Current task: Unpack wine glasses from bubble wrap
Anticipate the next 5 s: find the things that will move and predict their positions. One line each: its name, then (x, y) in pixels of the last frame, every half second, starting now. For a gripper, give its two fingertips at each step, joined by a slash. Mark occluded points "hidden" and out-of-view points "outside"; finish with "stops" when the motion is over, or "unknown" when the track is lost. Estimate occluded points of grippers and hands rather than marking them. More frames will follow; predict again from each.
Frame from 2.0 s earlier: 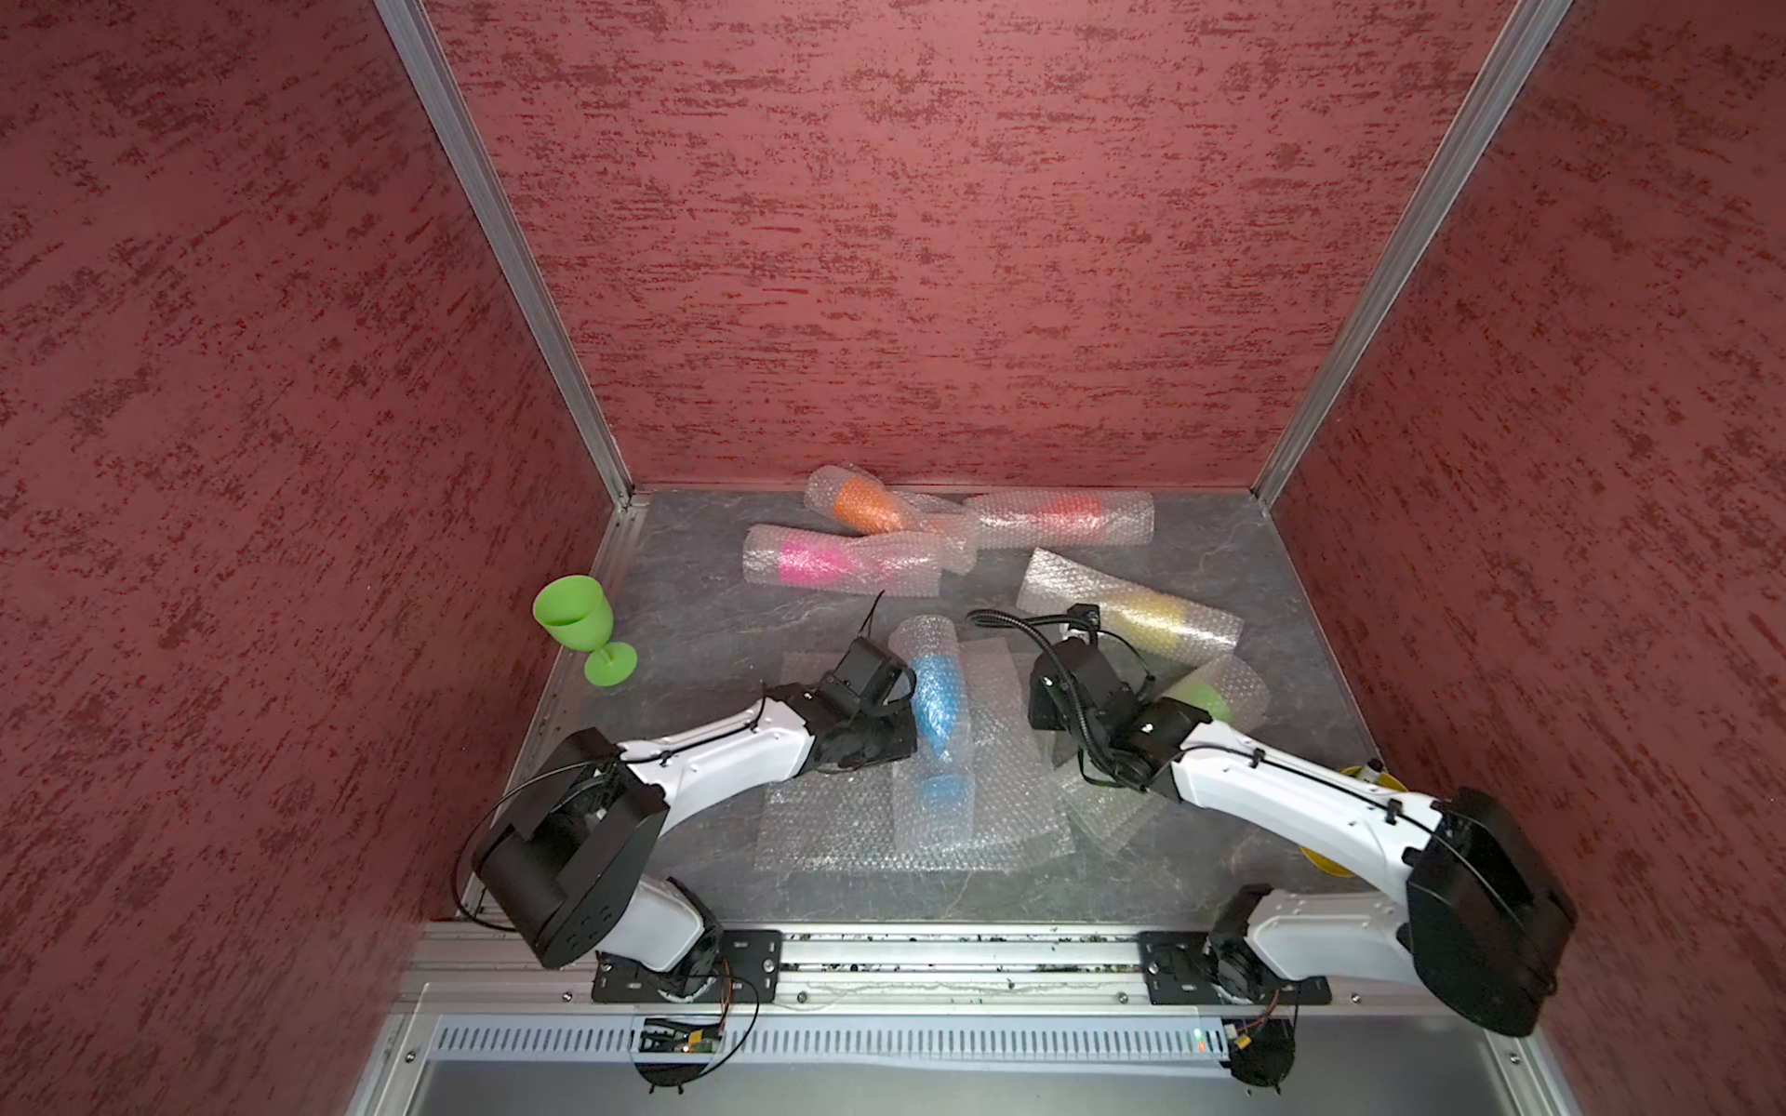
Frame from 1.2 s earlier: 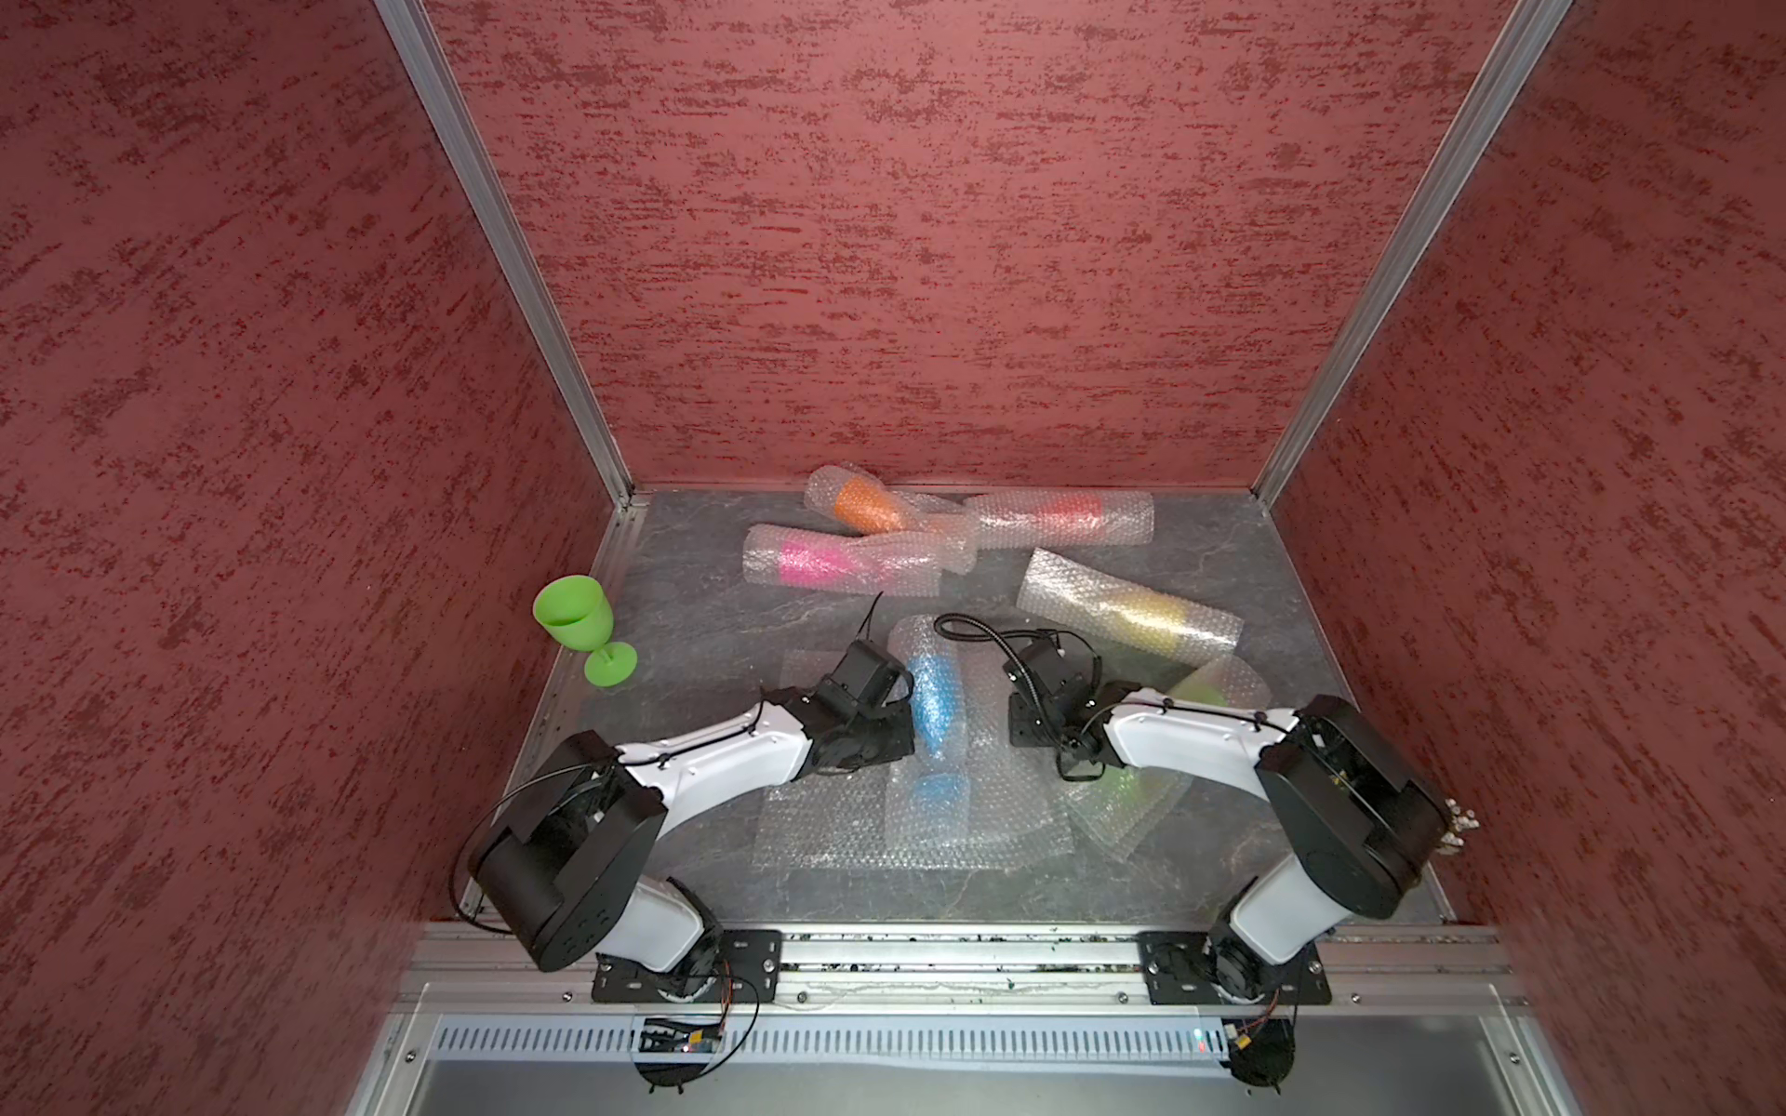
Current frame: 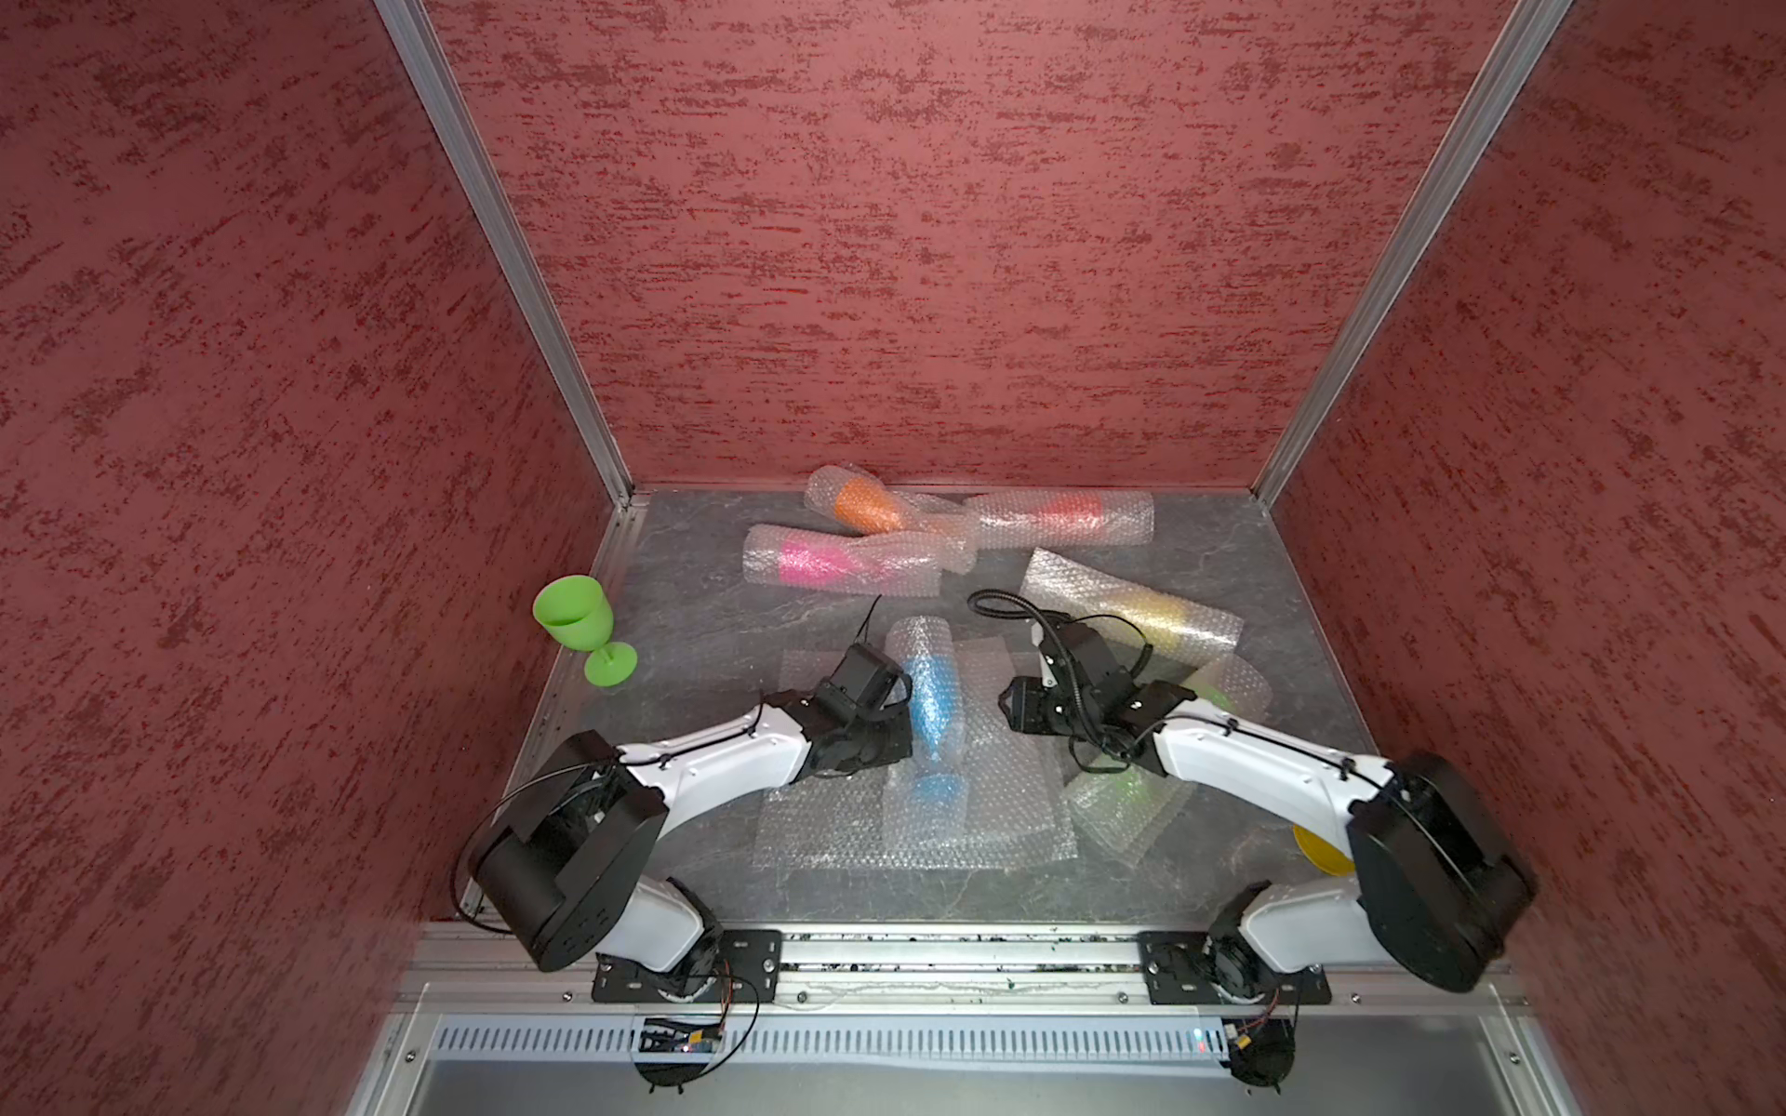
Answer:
blue wine glass: (932, 723) (932, 723) (935, 723) (943, 717) (952, 721) (963, 714) (968, 703) (968, 703) (934, 705) (901, 706) (899, 706)
robot's left gripper: (902, 743)/(904, 743) (902, 743)/(904, 742) (902, 741)/(904, 741) (907, 730)/(909, 730) (917, 746)/(919, 745) (885, 747)/(920, 741) (852, 719)/(892, 709) (811, 674)/(854, 668) (791, 675)/(834, 668) (816, 686)/(857, 677) (841, 675)/(901, 653)
robot's right gripper: (1000, 702)/(1030, 704) (996, 718)/(1027, 719) (998, 714)/(1000, 714) (1006, 704)/(1008, 704) (1031, 733)/(1033, 733) (1031, 709)/(1032, 709) (1037, 696)/(1079, 698) (1027, 670)/(1029, 670) (886, 659)/(901, 656) (939, 657)/(970, 656) (962, 673)/(1016, 673)

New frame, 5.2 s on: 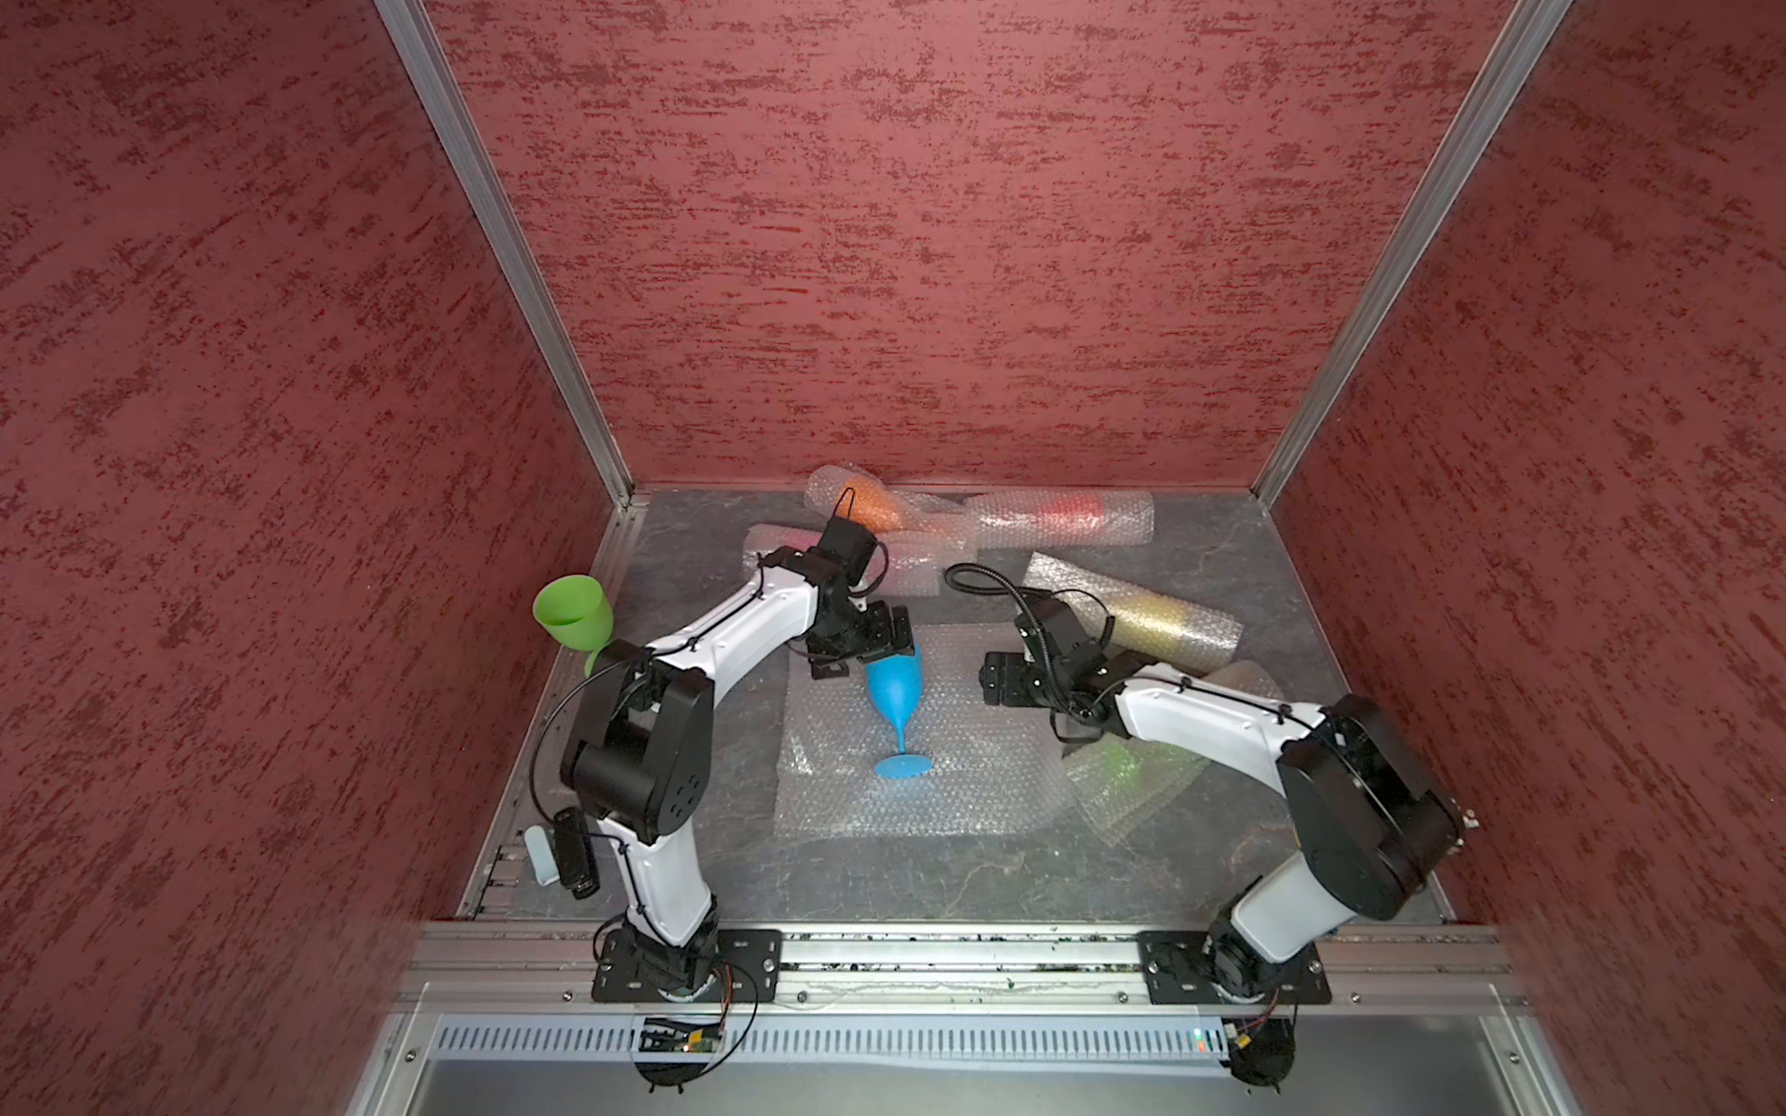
blue wine glass: (899, 706) (898, 706) (888, 694) (835, 651) (740, 595) (660, 559) (640, 561) stops
robot's left gripper: (851, 670)/(912, 652) (867, 679)/(926, 670) (871, 676)/(917, 669) (810, 598)/(862, 591) (683, 545)/(734, 527) (629, 537)/(673, 512) (603, 544)/(643, 513) (600, 552)/(640, 518) (594, 544)/(638, 505) (594, 550)/(640, 511) (593, 530)/(642, 489)
robot's right gripper: (982, 675)/(1036, 678) (992, 651)/(1046, 651) (997, 642)/(1050, 641) (994, 614)/(1046, 614) (985, 606)/(1036, 604) (979, 609)/(1029, 606) (974, 621)/(1023, 619) (970, 623)/(1019, 620) (970, 622)/(1020, 619) (969, 622)/(1020, 619) (971, 602)/(1024, 600)

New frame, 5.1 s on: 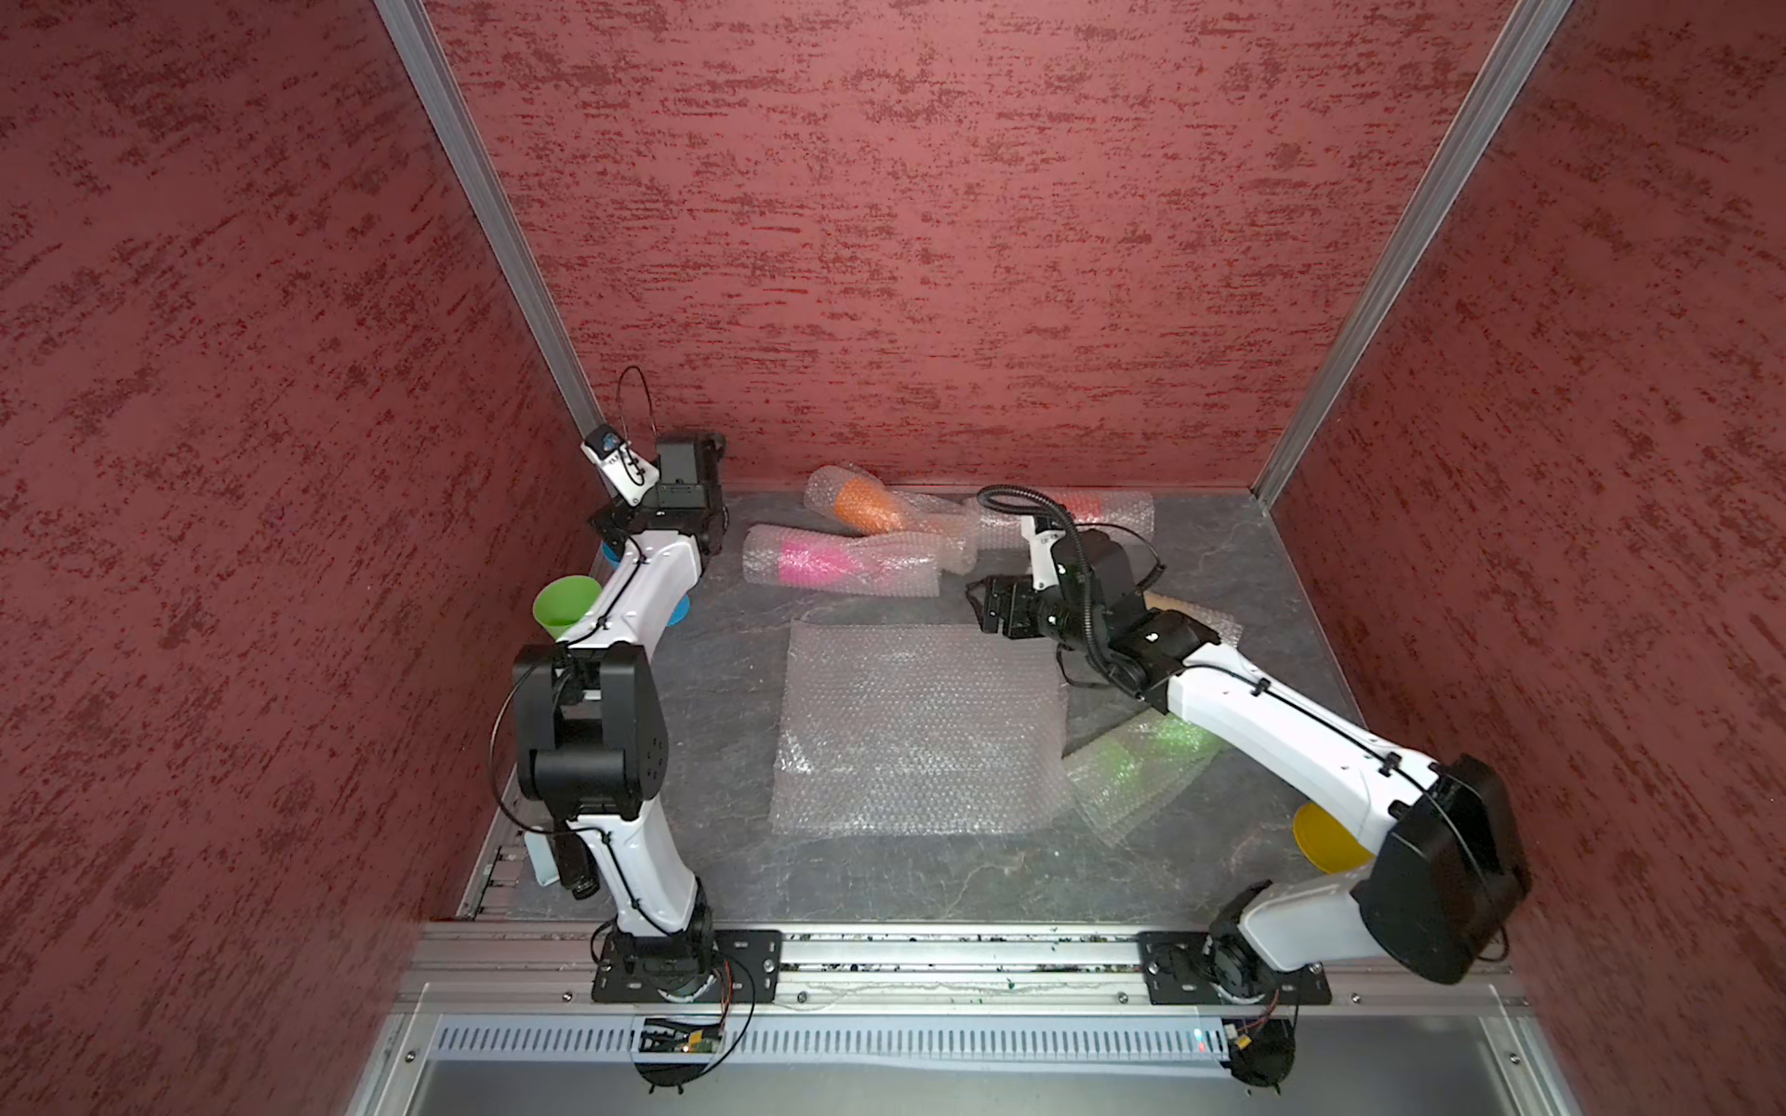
green wine glass: (1161, 739) (1161, 739) (1161, 739) (1161, 742) (1161, 730) (1161, 693) (1082, 678) (1021, 693) (1007, 703) (978, 709) (934, 712)
bubble wrap sheet: (1166, 751) (1166, 751) (1166, 751) (1164, 752) (1161, 737) (1161, 697) (1082, 677) (1025, 690) (1011, 702) (981, 709) (938, 712)
robot's left gripper: (590, 514)/(641, 471) (727, 504)/(799, 477) (879, 613)/(951, 626) (884, 611)/(954, 623) (872, 611)/(940, 613) (860, 610)/(928, 608) (824, 620)/(889, 610) (799, 655)/(864, 642) stops
robot's right gripper: (970, 588)/(1023, 586) (975, 538)/(1033, 538) (1100, 635)/(1164, 675) (1183, 654)/(1232, 712) (1179, 686)/(1224, 739) (1206, 636)/(1247, 677) (1031, 554)/(1081, 562) (981, 636)/(1027, 639) (977, 650)/(1020, 659) (939, 652)/(984, 661) (907, 647)/(963, 661)

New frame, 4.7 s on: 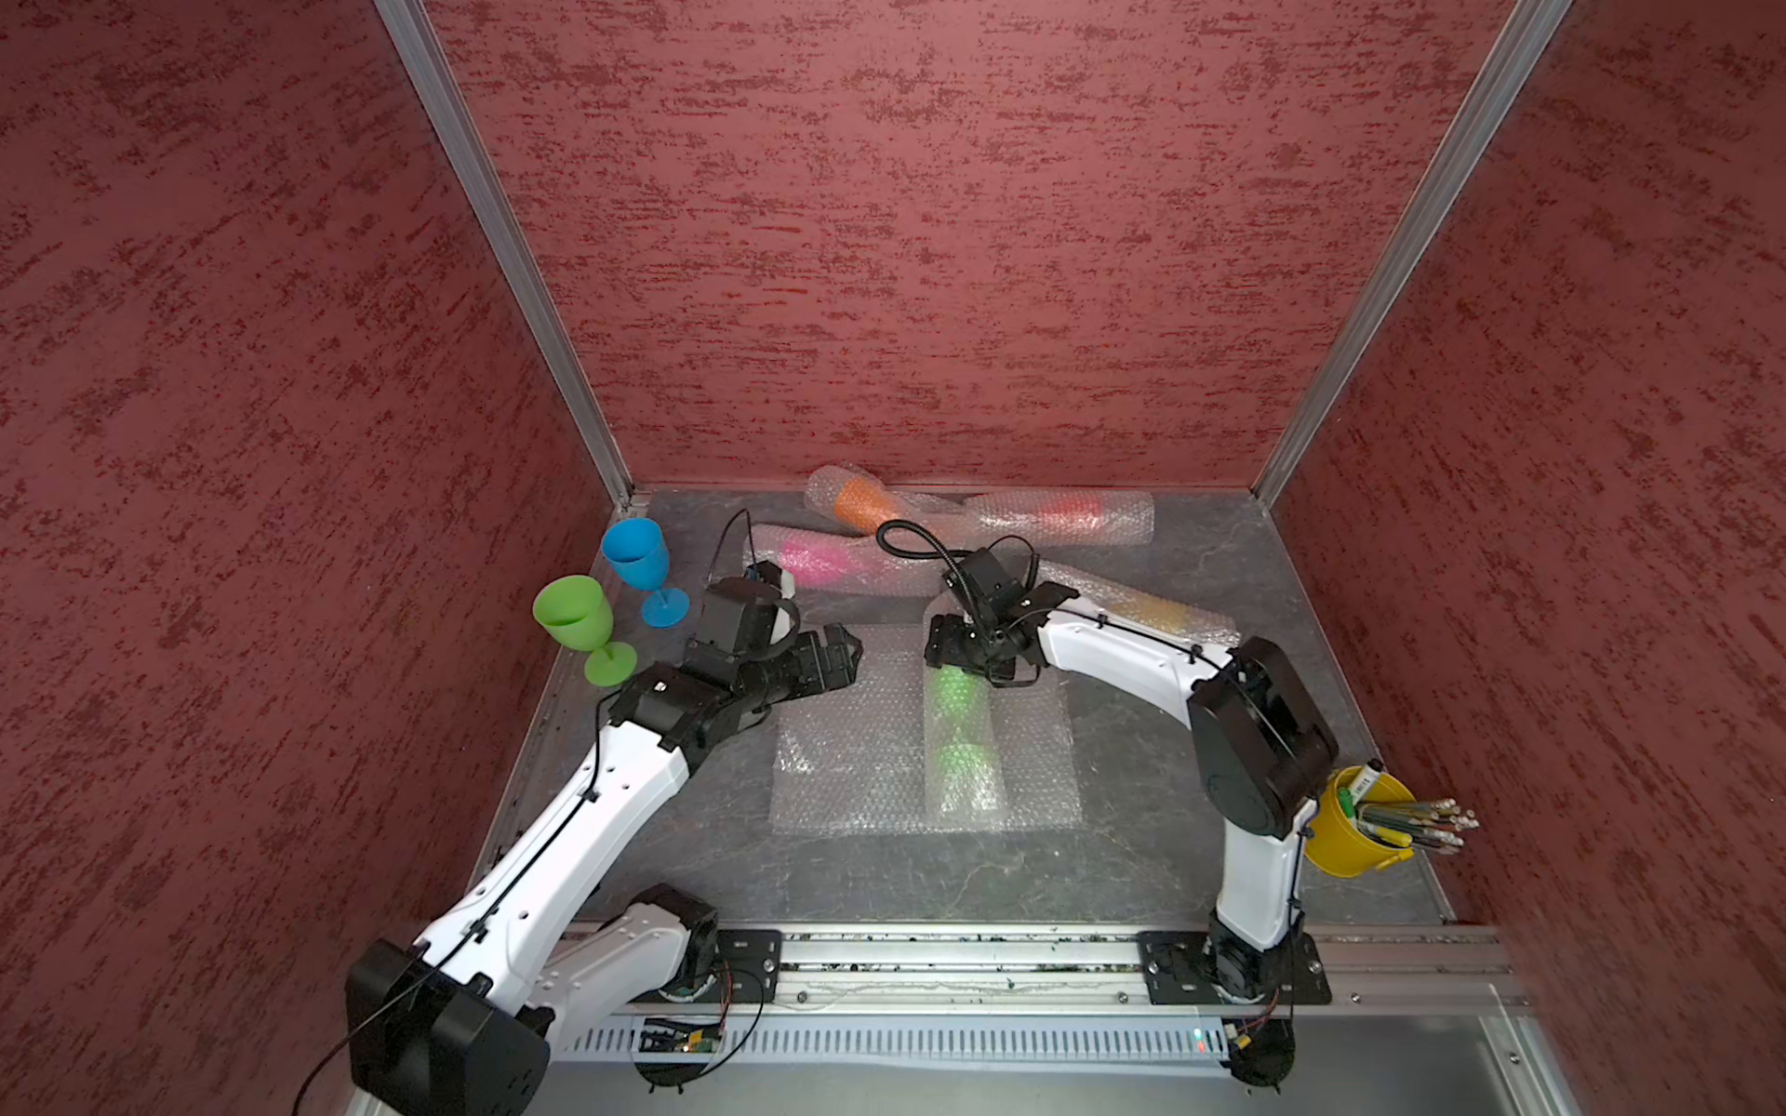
green wine glass: (960, 714) (922, 711) (918, 707) (913, 704) (916, 703) (918, 703) (917, 702) (916, 701) (914, 699) stops
bubble wrap sheet: (963, 714) (928, 711) (923, 711) (919, 711) (920, 711) (921, 711) (920, 710) (919, 709) (917, 707) (912, 700) (908, 694)
robot's left gripper: (796, 662)/(860, 647) (795, 662)/(859, 647) (832, 688)/(892, 667) (849, 704)/(910, 688) (861, 712)/(920, 709) (863, 711)/(916, 707) (861, 713)/(914, 709) (856, 712)/(909, 707) (869, 701)/(923, 696) (884, 719)/(920, 717) (887, 709)/(890, 709)
robot's right gripper: (928, 653)/(974, 662) (904, 624)/(959, 638) (942, 691)/(970, 693) (939, 703)/(948, 703) (931, 696)/(935, 696) (932, 696)/(950, 696) (940, 693)/(954, 692) (947, 707)/(956, 706) (942, 707)/(943, 707) (929, 699)/(930, 699) (944, 693)/(945, 693)

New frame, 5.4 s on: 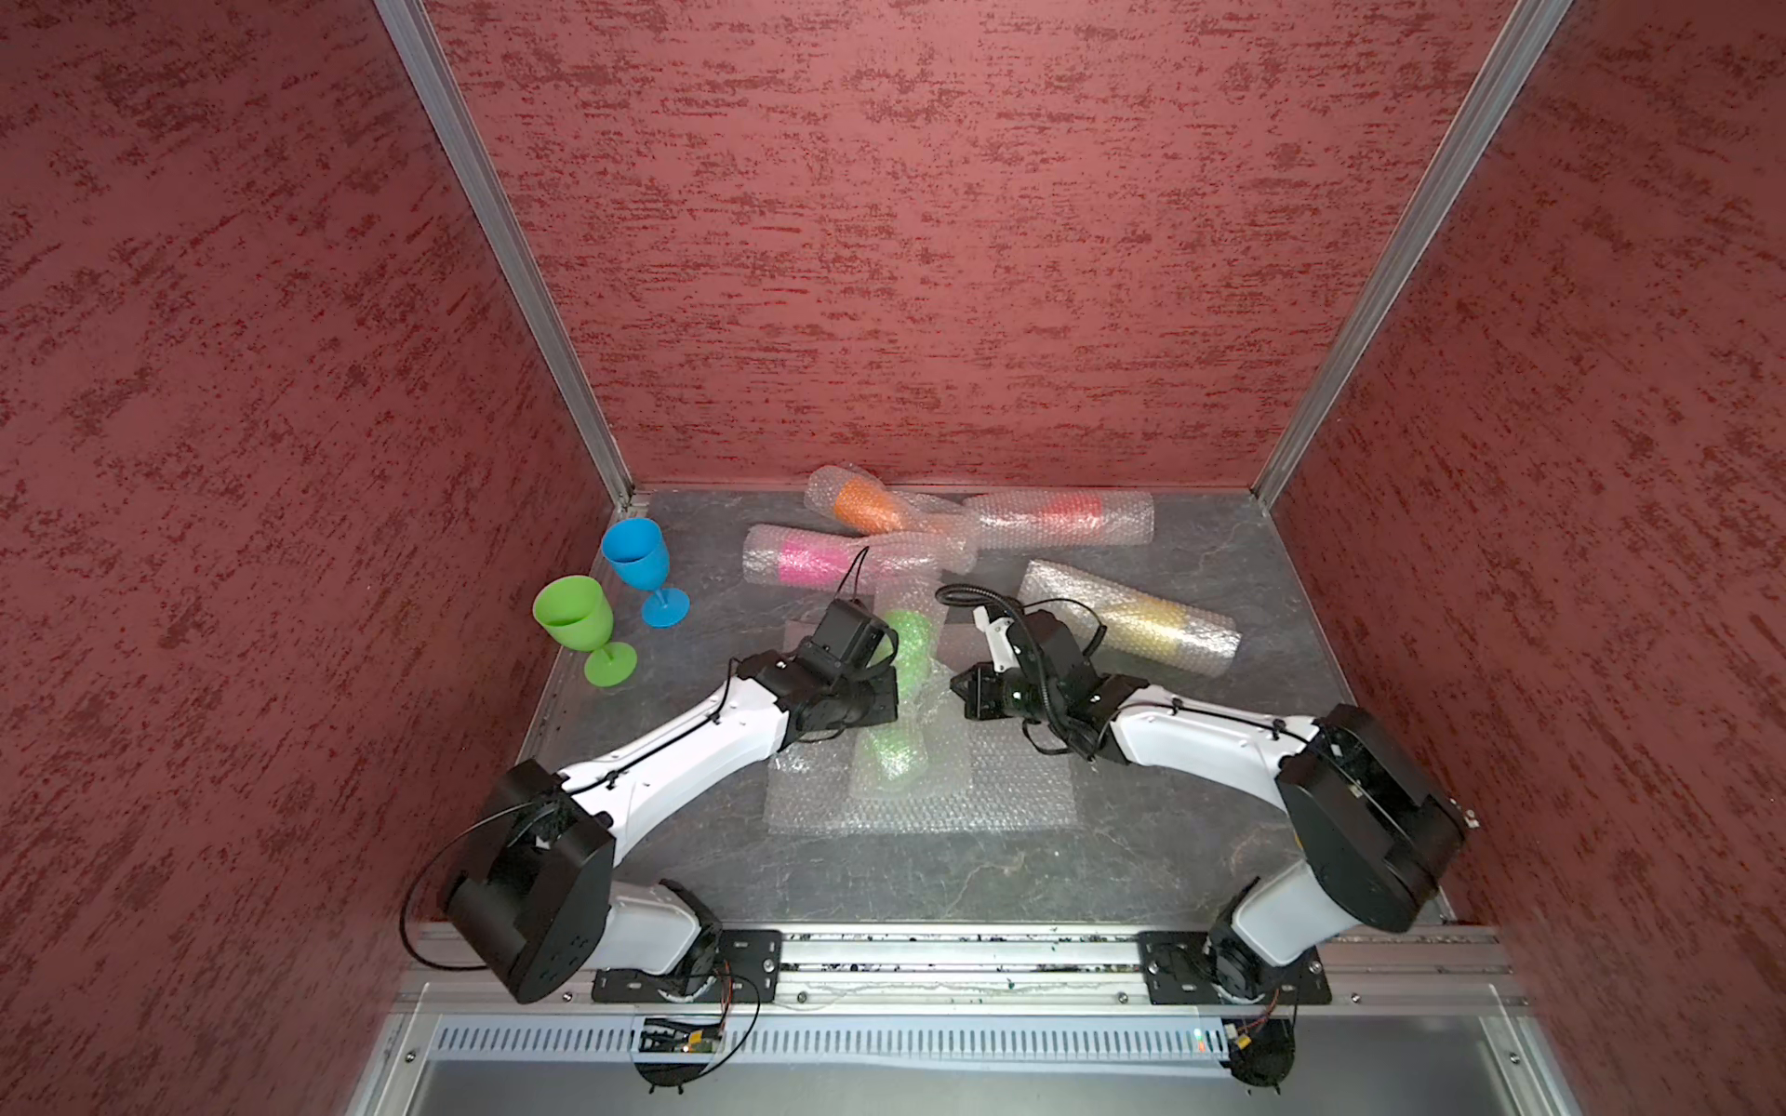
green wine glass: (904, 686) (908, 686) (911, 686) (935, 686) (953, 689) (960, 694) (957, 697) (953, 699) (927, 699) (887, 698) (880, 697)
bubble wrap sheet: (904, 689) (912, 690) (920, 691) (944, 692) (962, 695) (970, 700) (964, 706) (957, 712) (947, 718) (934, 723) (929, 725)
robot's left gripper: (882, 700)/(884, 700) (884, 700)/(886, 700) (879, 714)/(881, 714) (916, 709)/(918, 709) (935, 715)/(937, 715) (926, 722)/(947, 722) (872, 715)/(914, 711) (855, 705)/(900, 699) (980, 707)/(1025, 715) (888, 721)/(931, 716) (796, 688)/(859, 666)
robot's right gripper: (955, 682)/(955, 682) (967, 683)/(968, 683) (990, 688)/(991, 688) (1020, 689)/(1021, 690) (1044, 691)/(1045, 691) (1048, 699)/(1049, 699) (1052, 714)/(1053, 714) (1050, 696)/(1050, 696) (1052, 714)/(1052, 715) (1058, 710)/(1059, 711) (1053, 686)/(1085, 695)

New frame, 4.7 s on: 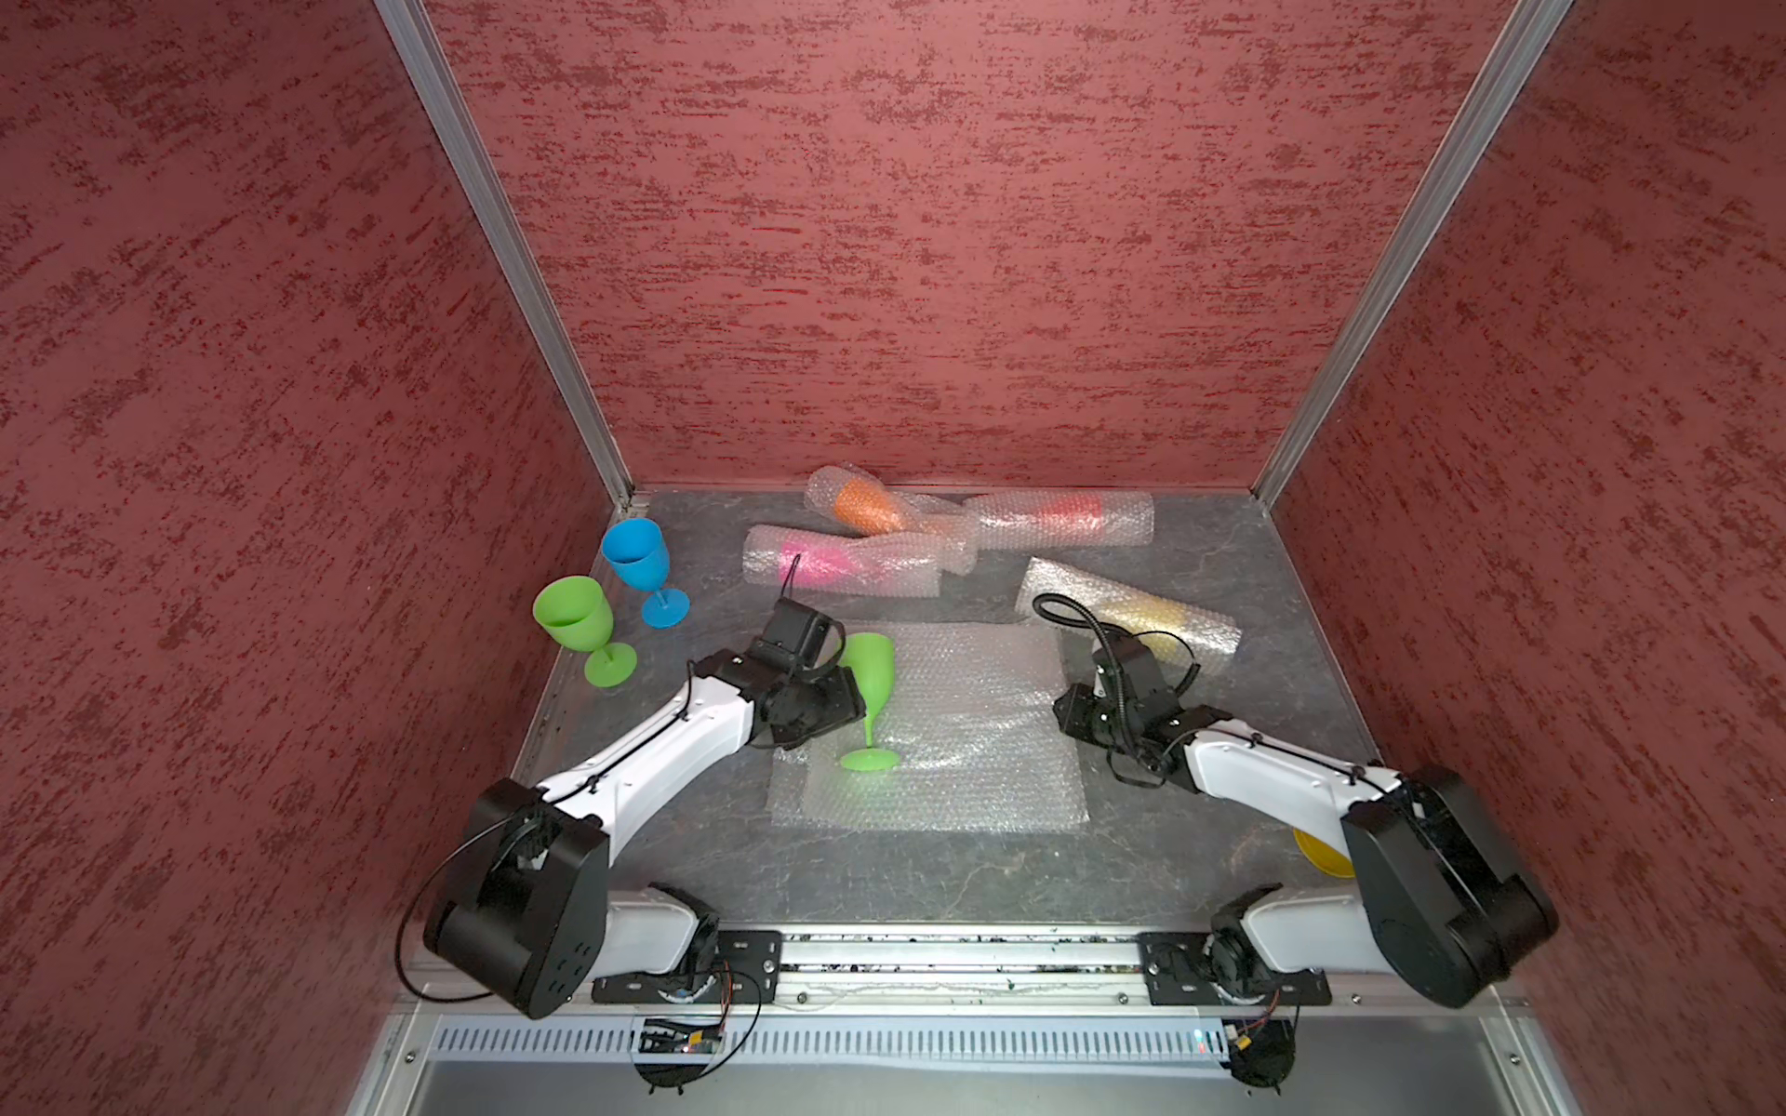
green wine glass: (871, 697) (886, 697) (897, 697) (901, 700) (892, 703) (889, 707) (889, 711) (888, 716) (876, 701) (802, 626) (738, 562)
robot's left gripper: (822, 725)/(865, 706) (811, 655)/(878, 640) (853, 672)/(917, 667) (866, 659)/(921, 654) (866, 660)/(915, 656) (840, 639)/(897, 639) (851, 651)/(914, 658) (849, 658)/(914, 664) (843, 660)/(903, 664) (741, 603)/(804, 589) (687, 549)/(740, 528)
robot's right gripper: (1055, 705)/(1073, 712) (1051, 674)/(1084, 683) (1036, 686)/(1070, 693) (1037, 693)/(1070, 699) (1040, 686)/(1073, 693) (1048, 664)/(1080, 670) (1057, 658)/(1090, 665) (1061, 655)/(1095, 662) (1066, 656)/(1101, 663) (1060, 643)/(1094, 649) (1041, 640)/(1074, 646)

